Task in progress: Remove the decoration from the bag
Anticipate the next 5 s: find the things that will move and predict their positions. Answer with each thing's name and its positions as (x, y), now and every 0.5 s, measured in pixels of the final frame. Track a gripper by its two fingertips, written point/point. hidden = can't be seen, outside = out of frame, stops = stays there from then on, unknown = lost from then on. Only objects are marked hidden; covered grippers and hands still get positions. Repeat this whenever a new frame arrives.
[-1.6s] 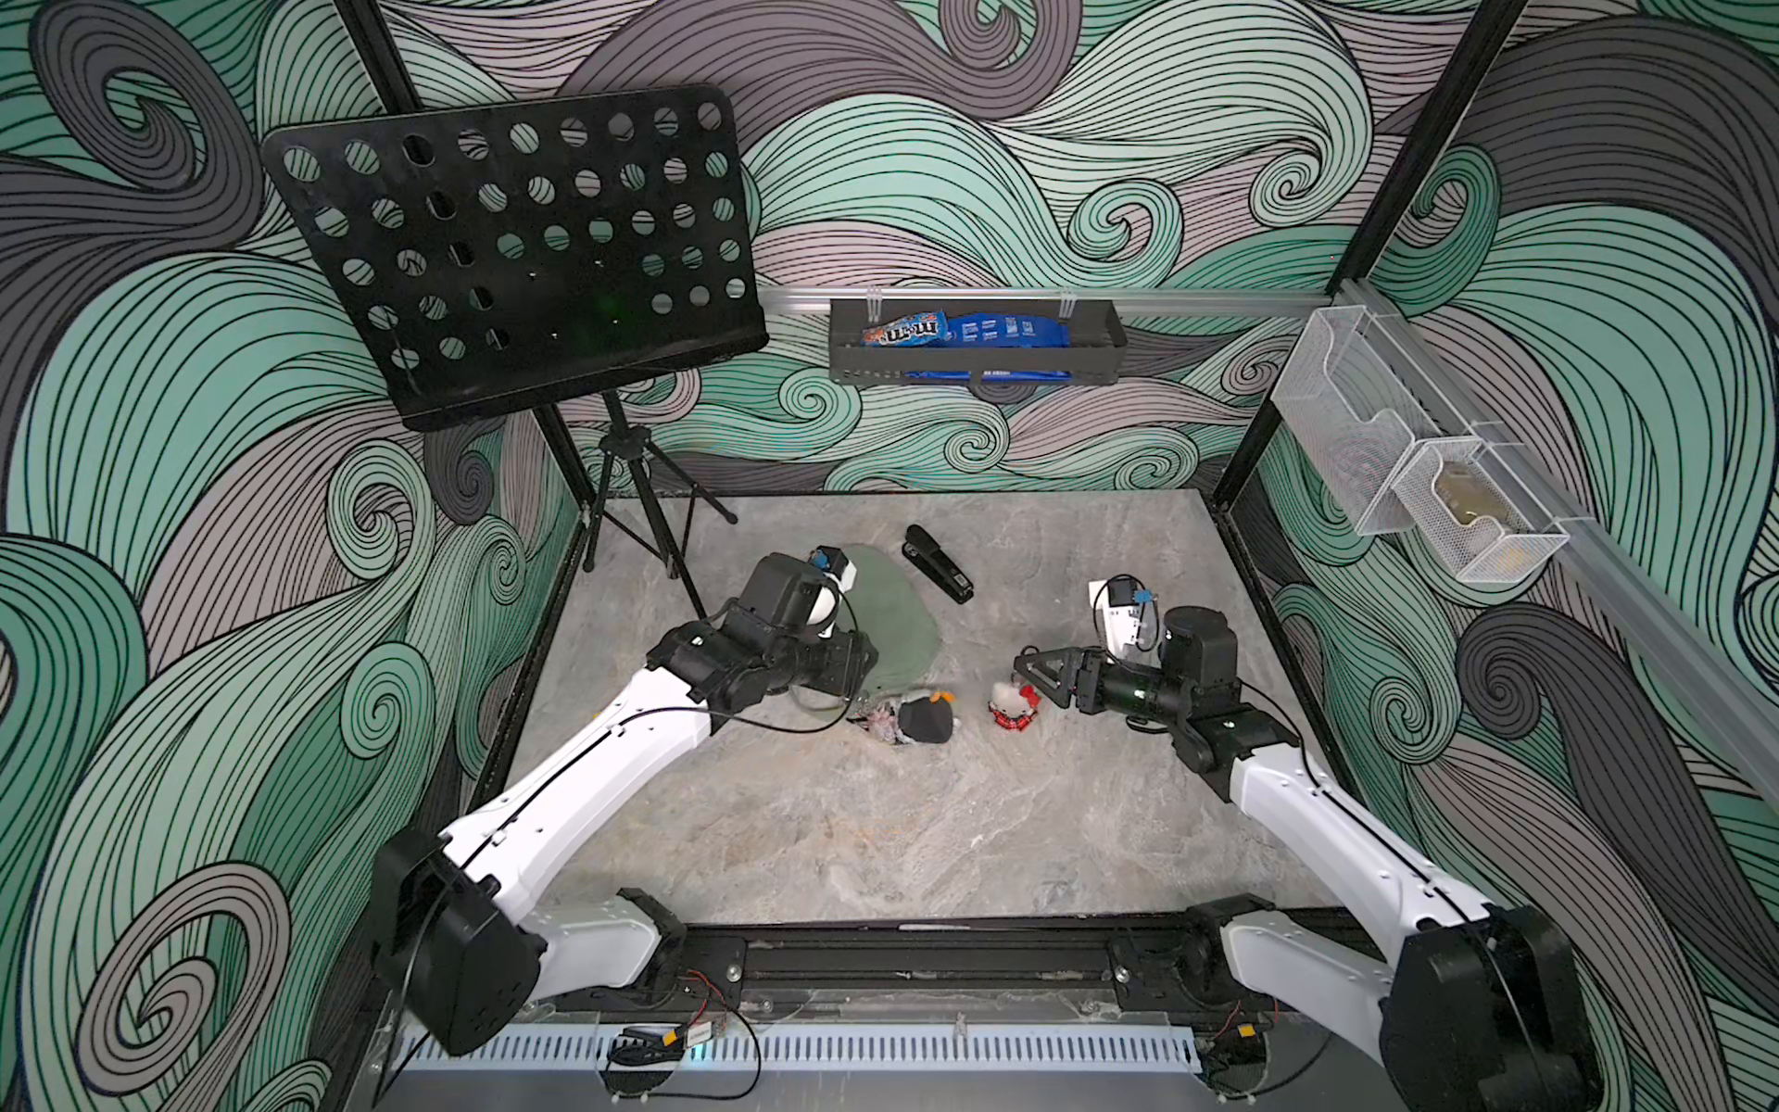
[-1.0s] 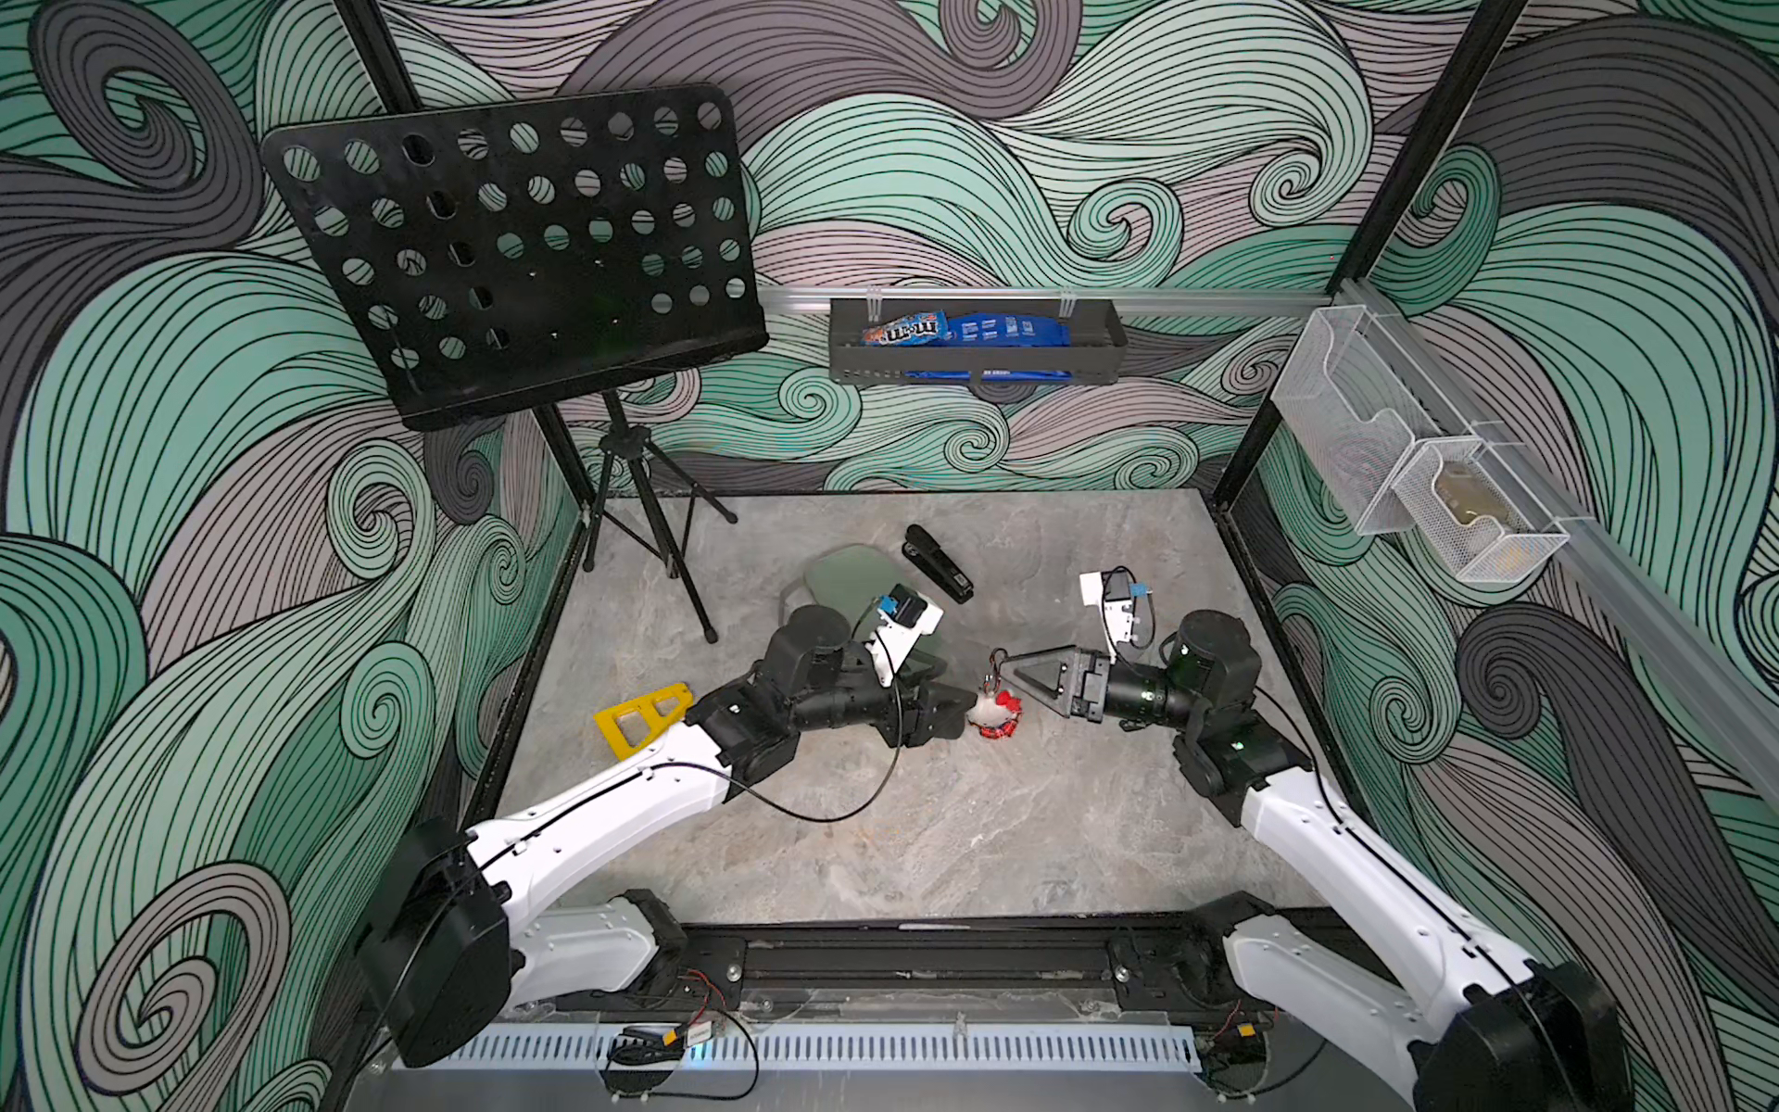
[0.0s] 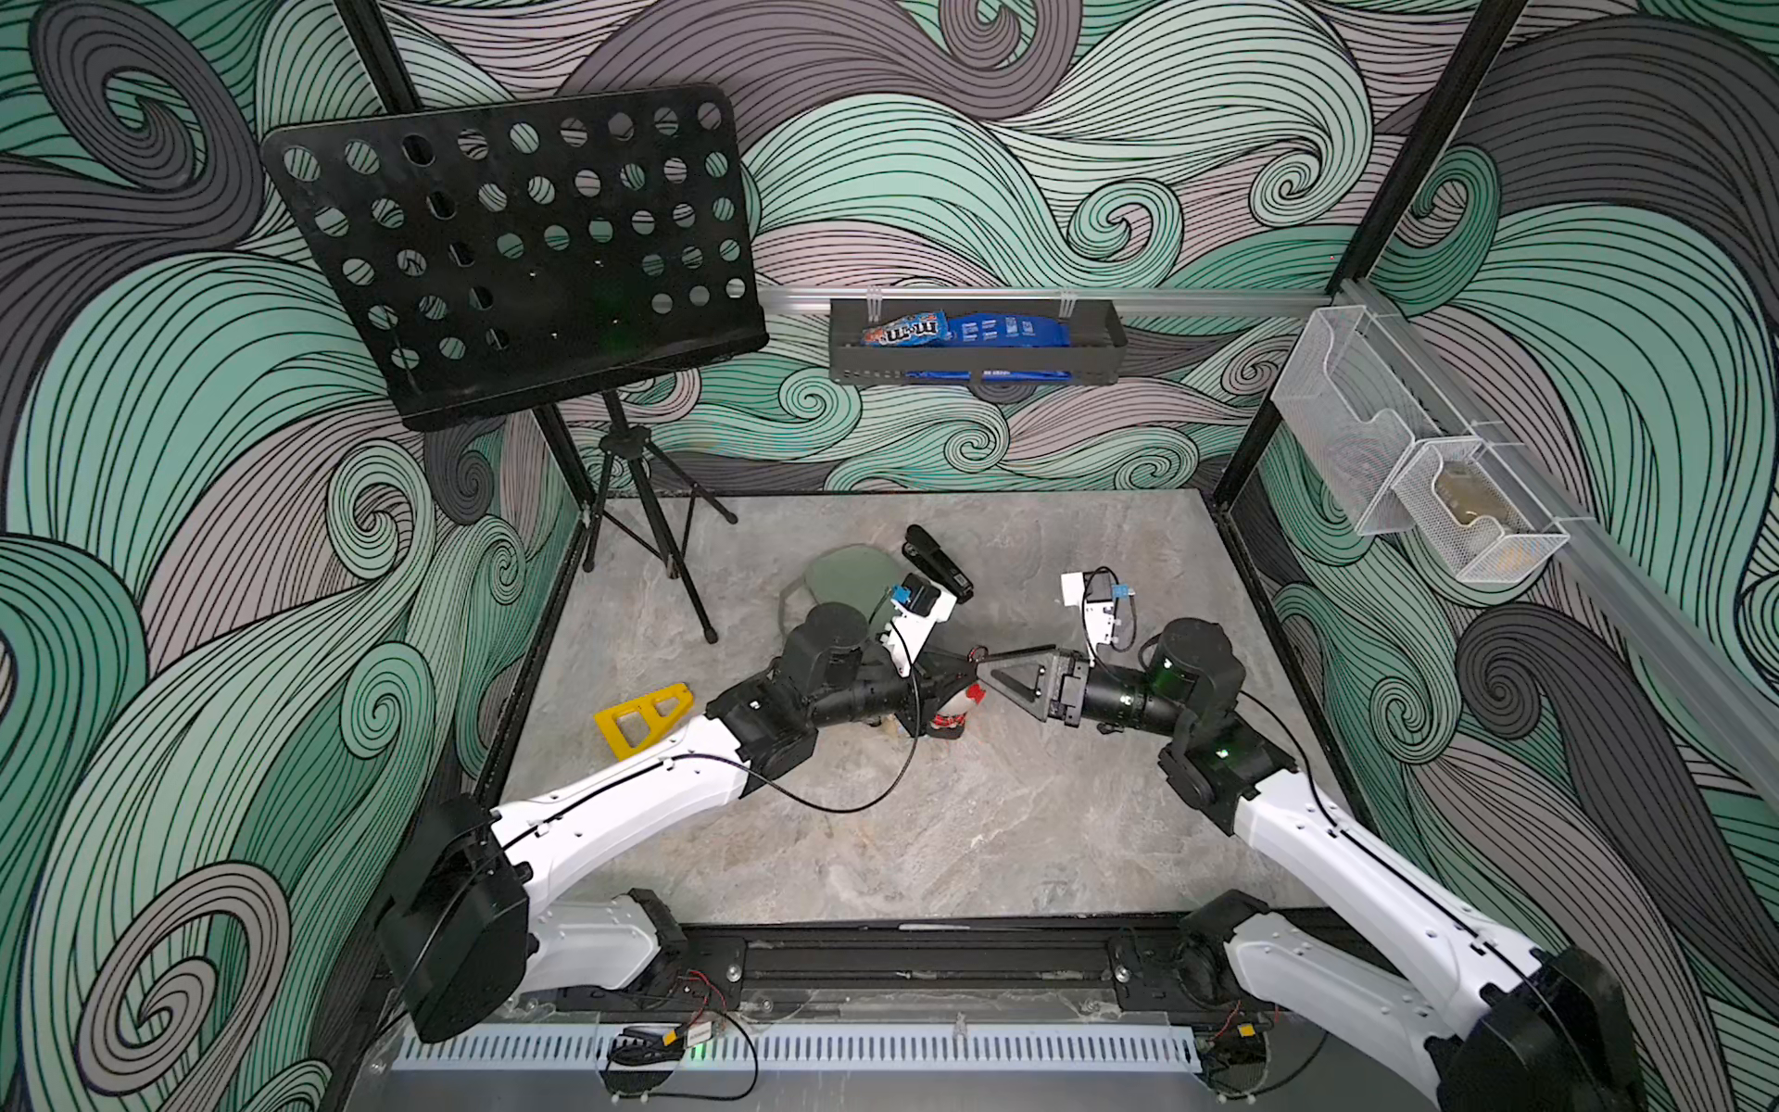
penguin plush keychain: (926, 714) (926, 714) (926, 714) (926, 714) (926, 714) (926, 714) (926, 714) (926, 714) (921, 714) (913, 714) (820, 687)
red and white plush keychain: (953, 703) (959, 690) (964, 677) (991, 704) (990, 706) (985, 706) (974, 674) stops
robot's left gripper: (976, 668)/(978, 671) (975, 626)/(978, 628) (978, 637)/(980, 640) (1018, 681)/(1019, 683) (1010, 678)/(1014, 679) (991, 683)/(1016, 689) (937, 619)/(978, 634) (817, 699)/(860, 709) (828, 714)/(843, 719) (835, 687)/(837, 688) (857, 635)/(859, 635)
robot's right gripper: (977, 670)/(982, 664) (962, 687)/(969, 682) (1027, 662)/(1040, 659) (1078, 656)/(1094, 659) (1078, 656)/(1095, 659) (1071, 669)/(1090, 674) (1046, 676)/(1066, 678) (993, 693)/(1013, 685) (995, 689)/(1016, 678) (988, 695)/(1006, 678) (938, 700)/(946, 662)

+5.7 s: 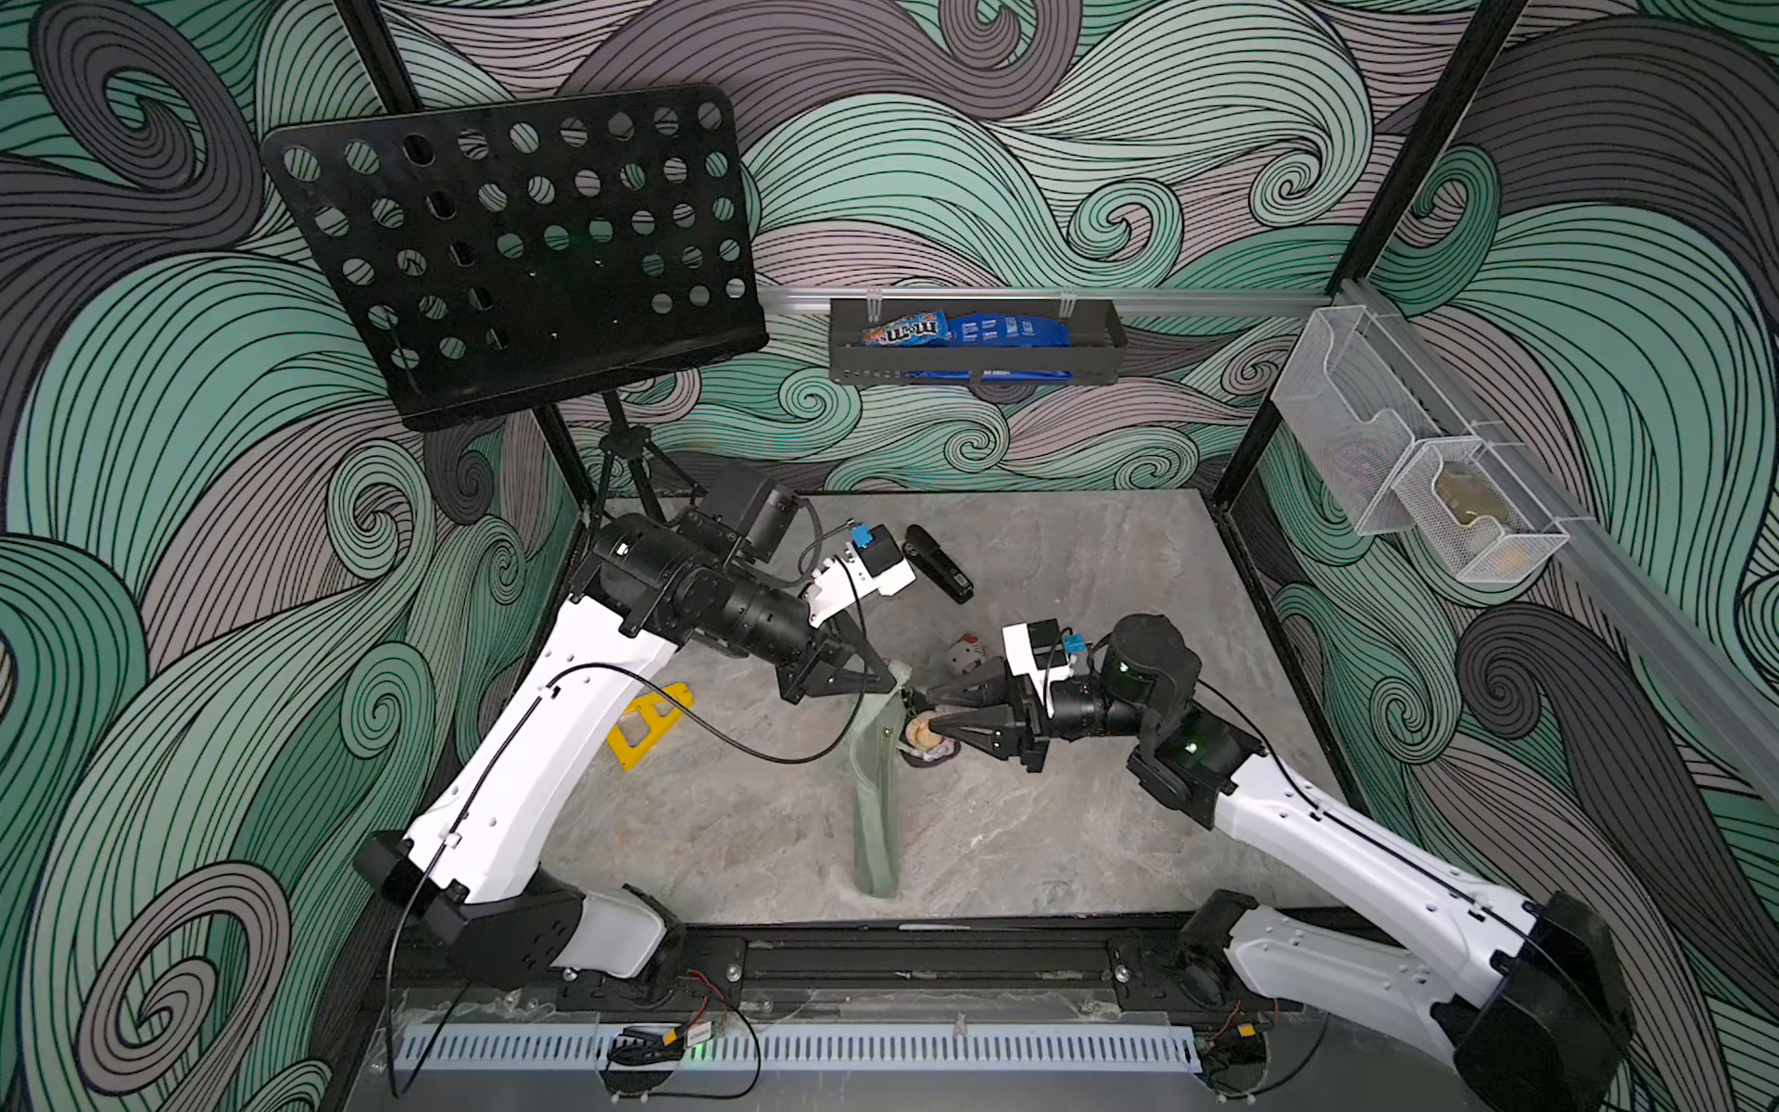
green fabric bag: (876, 790) (892, 787) (881, 792) (878, 786) (877, 782) (884, 814) (893, 856) (898, 856) (902, 824) stops
penguin plush keychain: (931, 737) (931, 737) (926, 773) (931, 778) (938, 781) (951, 790) (965, 804) (971, 805) (969, 781) stops
robot's left gripper: (890, 684)/(891, 686) (908, 687)/(908, 688) (914, 692)/(914, 694) (916, 681)/(916, 683) (914, 681)/(915, 683) (835, 651)/(871, 701) (922, 673)/(930, 718) (943, 711)/(943, 744) (948, 717)/(949, 720) (943, 705)/(944, 708) (947, 703)/(947, 705)
robot's right gripper: (930, 725)/(928, 698) (930, 728)/(927, 692) (925, 724)/(923, 706) (921, 734)/(918, 704) (924, 714)/(924, 708) (938, 718)/(937, 713) (954, 736)/(953, 730) (955, 738)/(954, 733) (964, 739)/(963, 710) (982, 762)/(984, 705) (965, 770)/(967, 717)

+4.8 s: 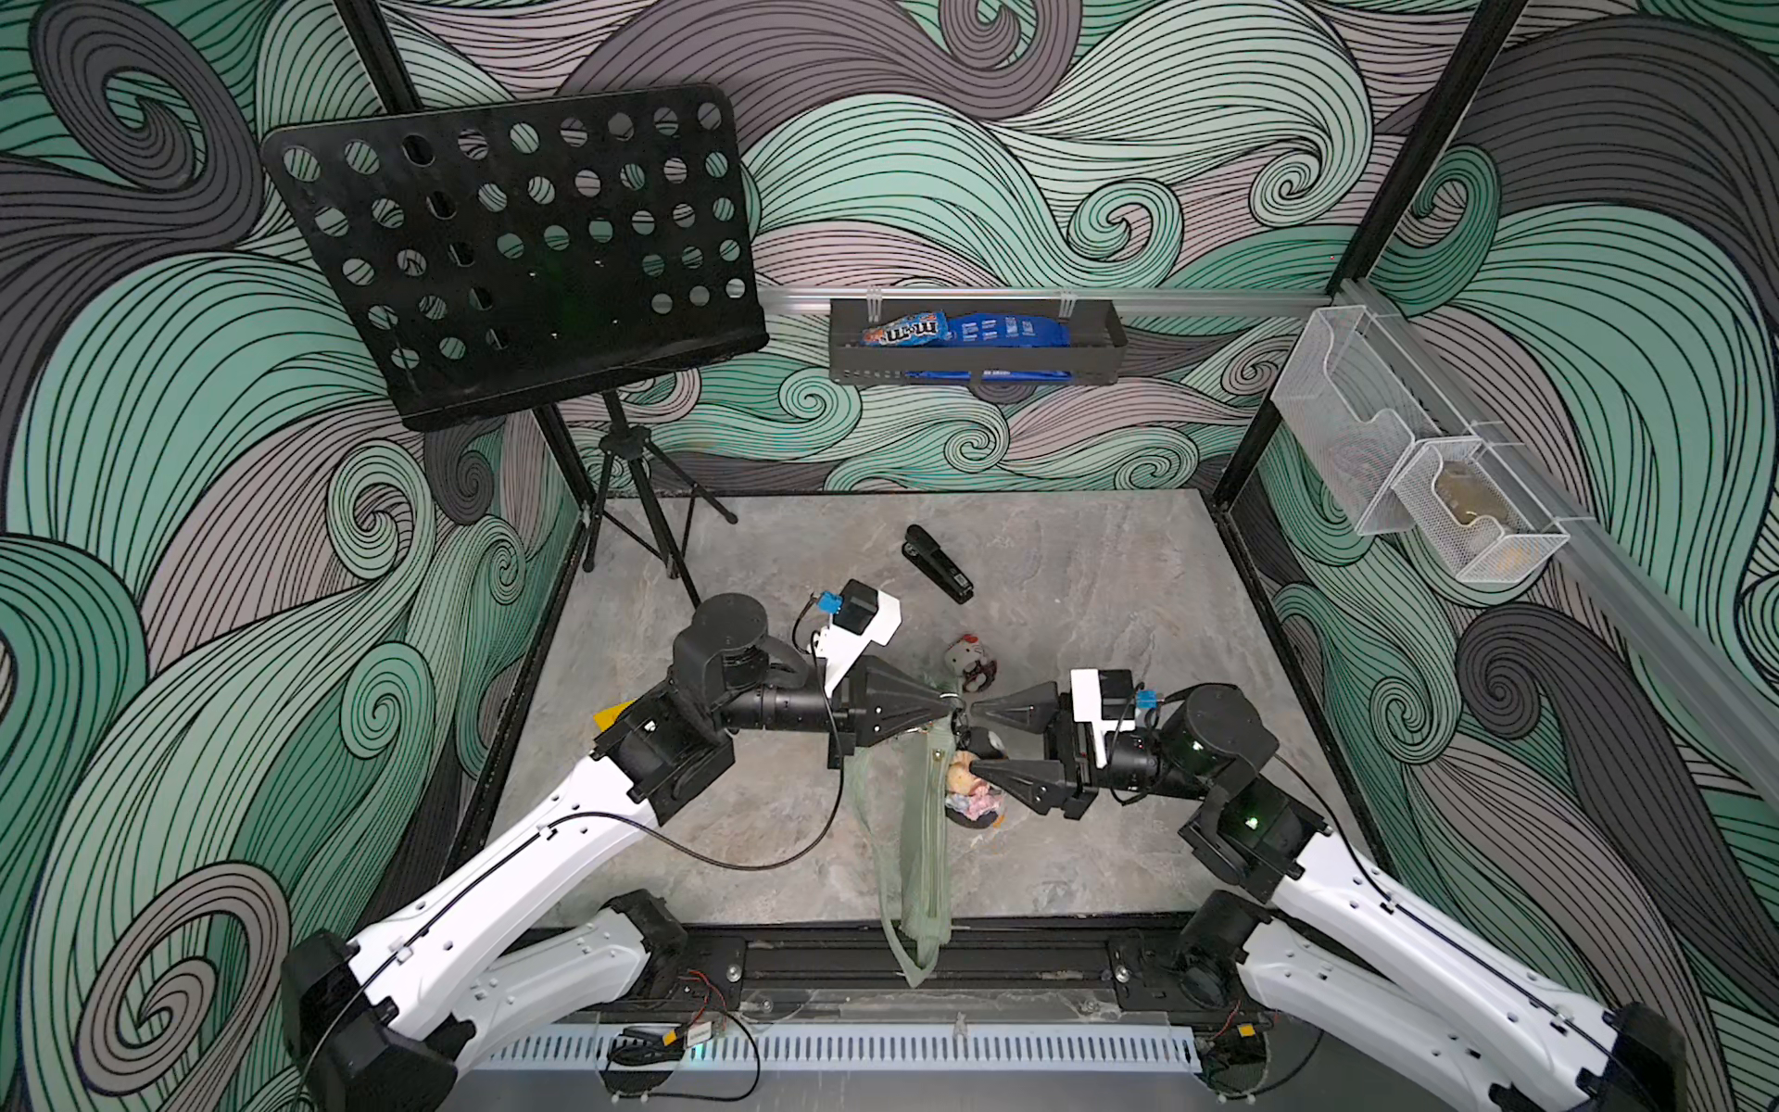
robot's right gripper: (970, 765)/(972, 711) (955, 761)/(958, 717) (952, 733)/(955, 712) (955, 737)/(958, 716) (955, 743)/(958, 721) (954, 753)/(958, 721) (954, 753)/(958, 717) (955, 732)/(957, 719) (952, 728)/(953, 720) (946, 746)/(951, 705) (939, 727)/(948, 691)

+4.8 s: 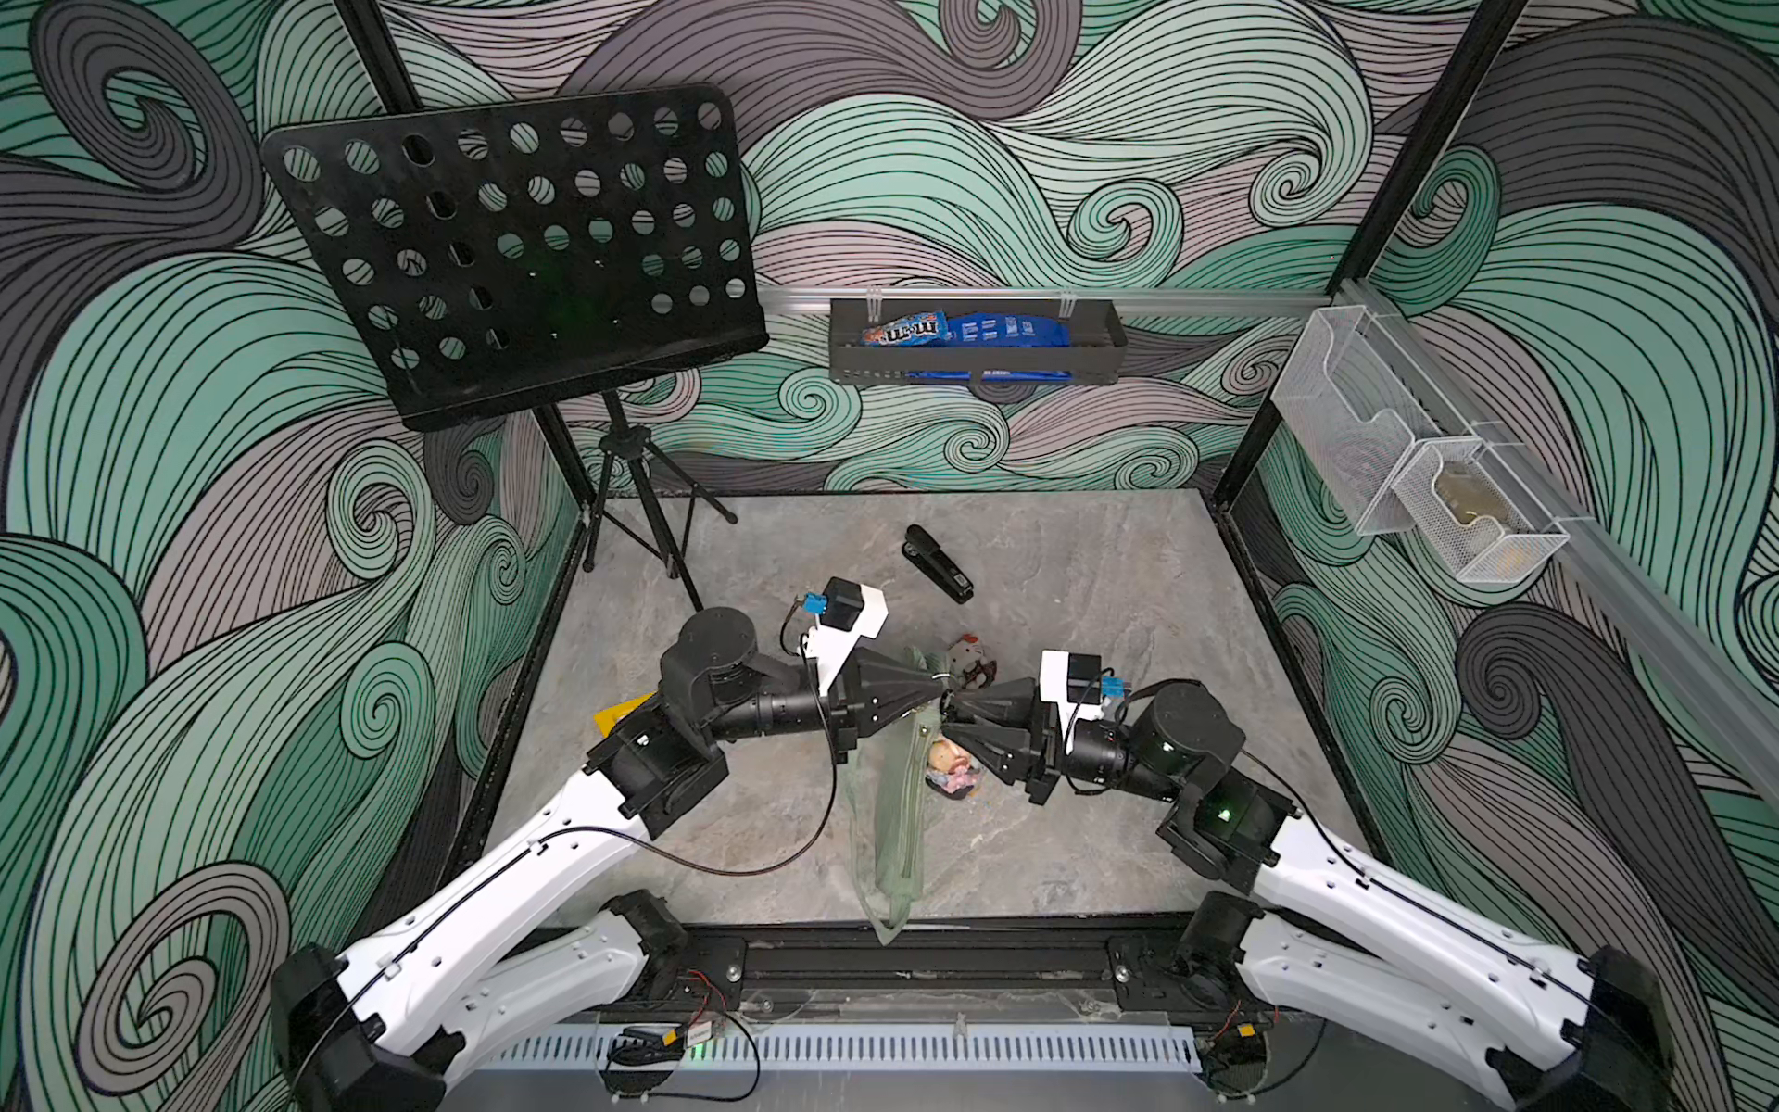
penguin plush keychain: (951, 759) (952, 751) (952, 745) (947, 746) (945, 756) (952, 789) (949, 802) (948, 806) (948, 808) (956, 793) (962, 770)
robot's left gripper: (938, 683)/(939, 686) (931, 675)/(932, 678) (930, 676)/(931, 678) (927, 676)/(928, 678) (923, 683)/(924, 686) (922, 708)/(923, 710) (924, 717)/(925, 720) (936, 727)/(937, 729) (953, 733)/(953, 735) (956, 721)/(957, 724) (921, 723)/(922, 725)
robot's right gripper: (943, 728)/(949, 698) (938, 725)/(949, 685) (930, 720)/(940, 683) (930, 706)/(936, 689) (930, 720)/(933, 702) (933, 749)/(935, 732) (936, 756)/(937, 746) (938, 758)/(939, 751) (943, 767)/(943, 761) (952, 753)/(953, 747) (975, 696)/(977, 691)

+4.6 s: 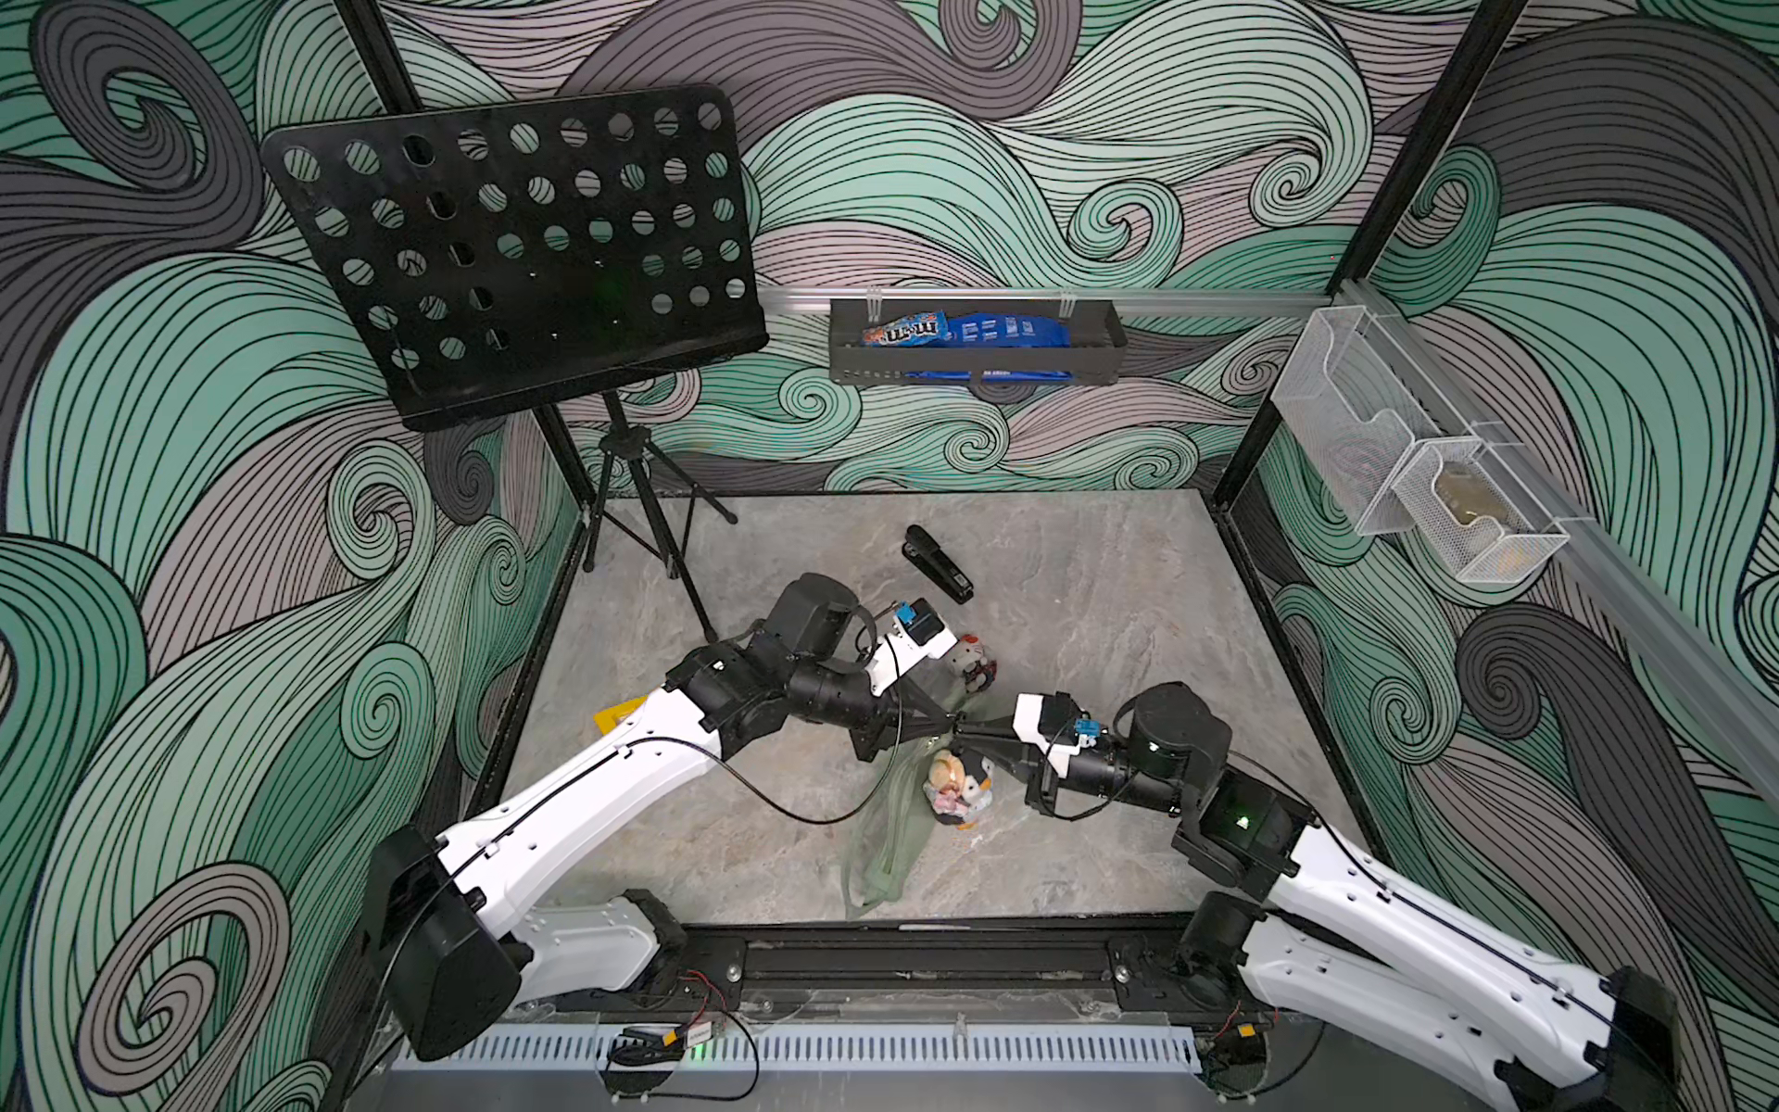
green fabric bag: (898, 803) (890, 780) (882, 757) (929, 816) stops
penguin plush keychain: (959, 787) (963, 763) (967, 740) (955, 732) (949, 724) (948, 718) (948, 706) (943, 688) (928, 673) (876, 651) (876, 651)
robot's left gripper: (946, 724)/(946, 726) (900, 685)/(901, 686) (823, 651)/(860, 662) (890, 689)/(922, 716) (925, 685)/(949, 710) (948, 687)/(950, 689) (946, 673)/(949, 676) (937, 656)/(941, 659) (855, 630)/(910, 643) (704, 622)/(774, 629) (648, 629)/(718, 623)
robot's right gripper: (956, 735)/(957, 730) (973, 680)/(975, 675) (965, 686)/(969, 680) (957, 681)/(961, 677) (952, 675)/(957, 671) (947, 675)/(956, 668) (938, 675)/(957, 662) (952, 671)/(973, 664) (1025, 641)/(1057, 637) (1091, 658)/(1157, 655) (1097, 642)/(1164, 639)

